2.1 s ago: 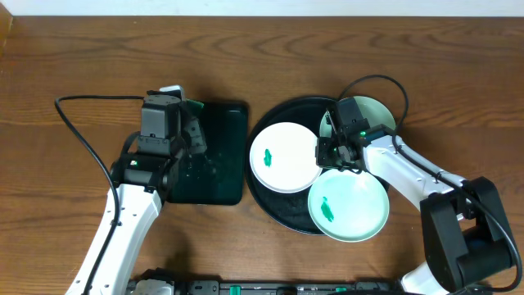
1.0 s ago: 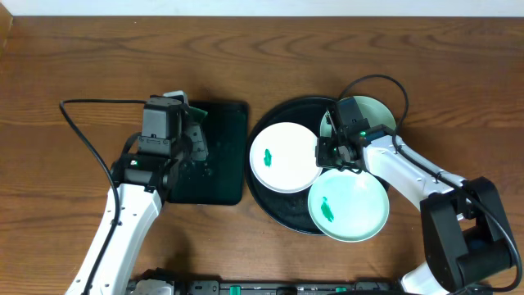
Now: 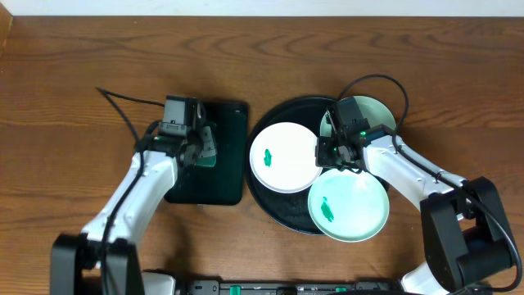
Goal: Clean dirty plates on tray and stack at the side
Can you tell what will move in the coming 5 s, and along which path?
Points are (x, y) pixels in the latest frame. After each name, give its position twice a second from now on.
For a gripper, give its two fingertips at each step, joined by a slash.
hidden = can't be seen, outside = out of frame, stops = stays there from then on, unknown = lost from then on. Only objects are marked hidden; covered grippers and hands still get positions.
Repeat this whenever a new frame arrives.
green sponge: (202, 148) (204, 125) (195, 116) (203, 122) (214, 128) (238, 134) (261, 140) (267, 146) (268, 151) (269, 157) (271, 157)
robot's left gripper: (200, 140)/(203, 140) (201, 123)/(204, 123) (192, 106)/(195, 105) (207, 116)/(209, 116) (215, 116)/(218, 116) (237, 120)/(239, 120) (264, 130)/(267, 129) (264, 140)/(266, 139) (268, 147)/(270, 147) (268, 150)/(270, 150) (271, 152)/(273, 151)

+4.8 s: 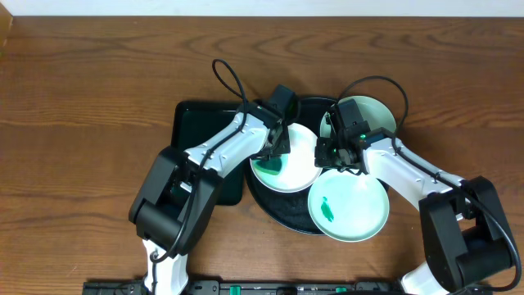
green sponge: (270, 157) (271, 156) (281, 155) (290, 150) (269, 152) (274, 154) (276, 156) (285, 157) (288, 150) (283, 143) (280, 147)
robot's left gripper: (270, 151)/(272, 151) (274, 151)/(276, 151) (286, 150)/(288, 150) (292, 145)/(295, 145) (268, 144)/(270, 144) (273, 146)/(275, 146) (275, 150)/(277, 149) (290, 153)/(292, 152) (291, 145)/(293, 145) (280, 132)/(282, 132) (275, 140)/(277, 140)

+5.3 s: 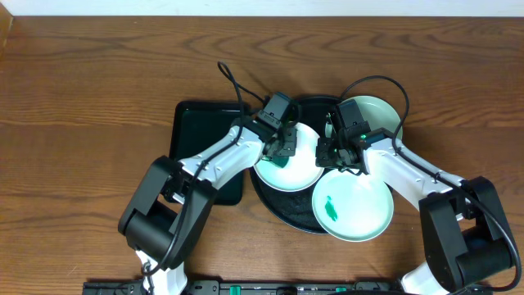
green sponge: (280, 150) (290, 145) (282, 149) (271, 155) (276, 157) (284, 157) (277, 158) (277, 159) (289, 160) (301, 161) (276, 157)
robot's left gripper: (285, 145)/(287, 145) (297, 143)/(299, 143) (269, 145)/(271, 144) (268, 149)/(270, 148) (273, 154)/(275, 153) (291, 154)/(293, 153) (271, 152)/(273, 151) (269, 159)/(271, 158) (285, 159)/(287, 158) (301, 157)/(303, 157) (273, 149)/(275, 149)

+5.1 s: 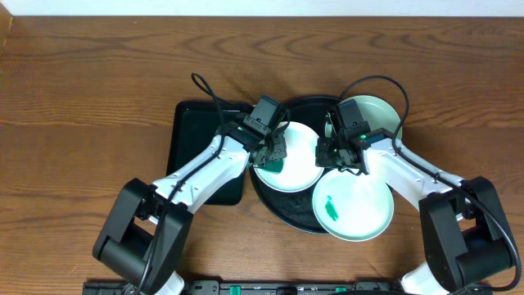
green sponge: (271, 156) (283, 161) (296, 165) (280, 164) (272, 164) (283, 161) (298, 157) (259, 134) (220, 153) (195, 166) (194, 168)
robot's left gripper: (270, 148)/(272, 148) (271, 153)/(273, 153) (300, 161)/(302, 161) (281, 157)/(283, 157) (268, 157)/(270, 157) (288, 154)/(290, 154) (300, 152)/(302, 152) (256, 132)/(258, 132) (202, 152)/(204, 151) (190, 161)/(192, 160) (192, 166)/(194, 165)

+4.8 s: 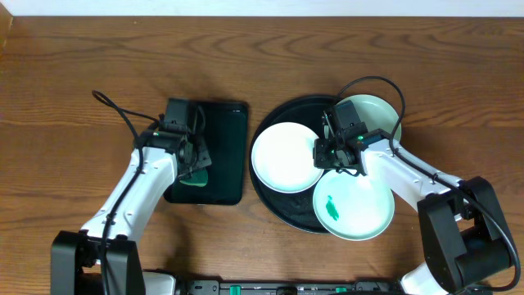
white plate: (288, 157) (288, 157) (288, 157) (287, 155) (290, 152) (303, 143) (287, 116) (261, 97) (230, 92) (219, 89) (208, 75)
robot's right gripper: (317, 156)/(323, 157) (319, 158)/(323, 158) (322, 159)/(322, 159) (323, 152)/(323, 152) (327, 149)/(327, 149) (339, 145)/(339, 145) (334, 117)/(334, 117) (293, 97)/(293, 97) (266, 85)/(266, 85) (252, 76)/(252, 76) (245, 63)/(245, 63)

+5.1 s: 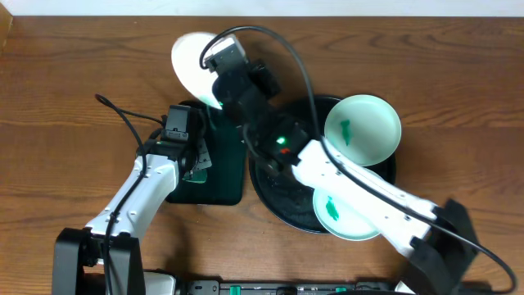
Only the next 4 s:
white plate: (206, 71) (197, 66) (204, 68) (210, 70) (210, 69) (213, 70) (226, 84) (312, 94) (399, 104)
robot's right gripper: (248, 56)/(248, 56) (244, 52)/(244, 52) (244, 53)/(244, 53) (241, 55)/(241, 55) (240, 55)/(240, 55) (243, 58)/(243, 58) (266, 70)/(266, 70) (341, 74)/(341, 74) (448, 113)/(448, 113)

